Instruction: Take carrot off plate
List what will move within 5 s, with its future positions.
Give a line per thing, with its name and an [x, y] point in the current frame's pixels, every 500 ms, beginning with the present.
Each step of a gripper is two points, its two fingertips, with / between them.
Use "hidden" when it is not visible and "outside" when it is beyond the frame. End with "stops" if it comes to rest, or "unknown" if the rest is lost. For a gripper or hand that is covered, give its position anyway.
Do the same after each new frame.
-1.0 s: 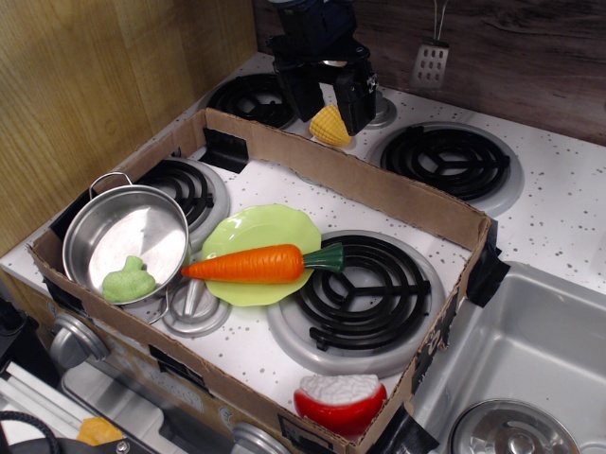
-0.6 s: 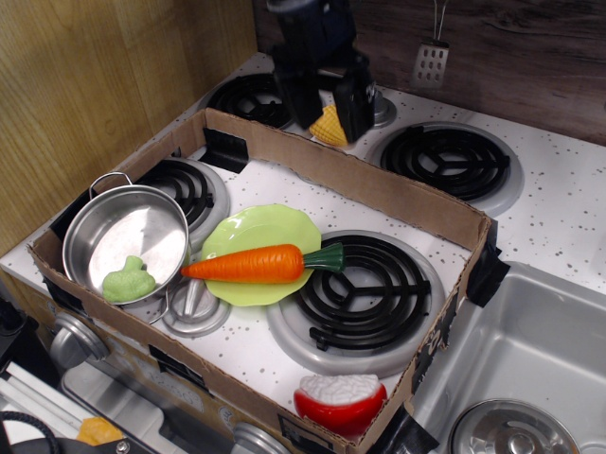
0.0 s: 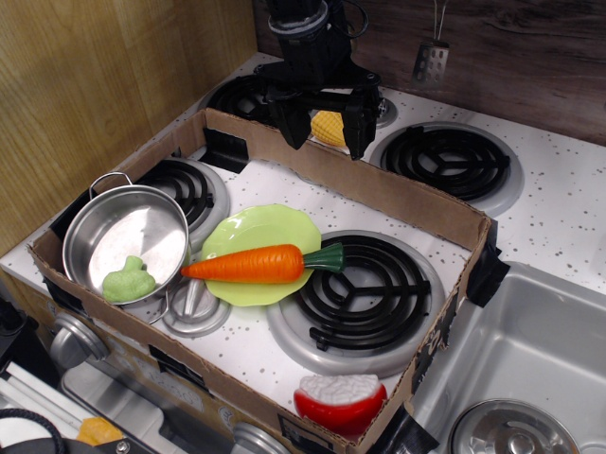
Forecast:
orange toy carrot: [265, 264] [265, 264] [265, 264] [265, 264] [265, 264] [266, 262] [273, 251] [274, 245] [290, 177] [315, 155] [325, 150]
black robot gripper: [296, 148]/[357, 158] [288, 166]/[362, 154] [302, 204]/[359, 165] [289, 259]/[316, 201] [266, 273]/[287, 213] [258, 284]/[276, 229] [268, 282]/[281, 243] [268, 276]/[283, 239] [282, 205]/[301, 174] [303, 182]/[325, 151] [312, 176]/[334, 147]

